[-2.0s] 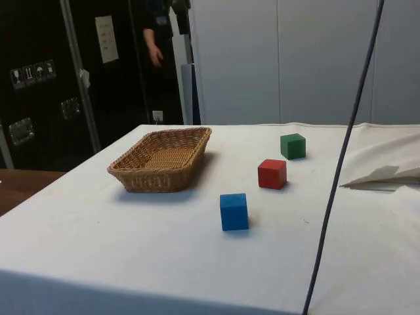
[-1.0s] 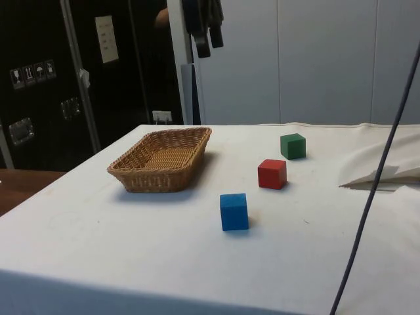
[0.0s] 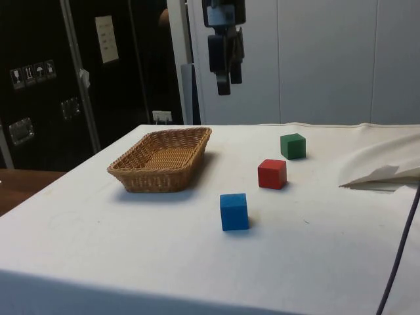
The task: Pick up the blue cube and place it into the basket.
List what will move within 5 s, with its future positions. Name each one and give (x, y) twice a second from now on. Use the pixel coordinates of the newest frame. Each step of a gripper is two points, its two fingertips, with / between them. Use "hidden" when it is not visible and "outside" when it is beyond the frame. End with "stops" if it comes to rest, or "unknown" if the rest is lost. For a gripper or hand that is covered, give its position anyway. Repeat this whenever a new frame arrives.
robot gripper: (224, 93)/(236, 82) (227, 111)/(239, 98) (228, 131)/(238, 116) (229, 150)/(238, 133) (230, 169)/(237, 150) (231, 187)/(237, 167) (231, 199)/(236, 177) (231, 211)/(235, 189) (232, 221)/(236, 199) (232, 221)/(235, 207) (228, 217)/(231, 203)

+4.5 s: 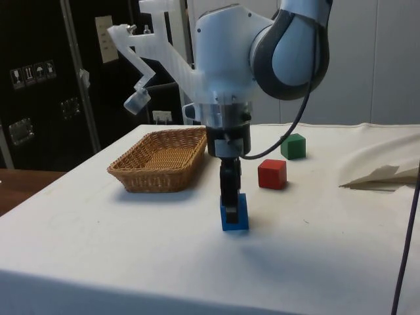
blue cube: (234, 211) (230, 208) (226, 204) (222, 201) (211, 188) (200, 175) (190, 163) (181, 145) (169, 130) (160, 120) (155, 112)
robot gripper: (232, 221)/(235, 207) (228, 217)/(231, 203) (223, 214)/(228, 200) (219, 210)/(224, 196) (208, 197)/(213, 184) (197, 183)/(203, 172) (186, 170)/(193, 159) (176, 152)/(185, 143) (164, 136)/(173, 128) (155, 126)/(165, 119) (150, 118)/(159, 112)

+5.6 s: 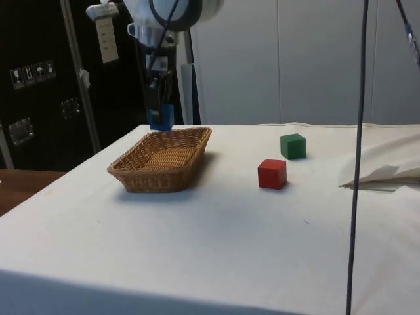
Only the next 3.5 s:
blue cube: (161, 117) (167, 125) (166, 136) (165, 146) (166, 156) stops
robot gripper: (157, 123)/(165, 116) (162, 131)/(171, 124) (162, 141)/(170, 134) (160, 151)/(169, 143) (161, 158)/(169, 150) (156, 152)/(166, 139) (151, 129)/(162, 118) (148, 113)/(159, 103)

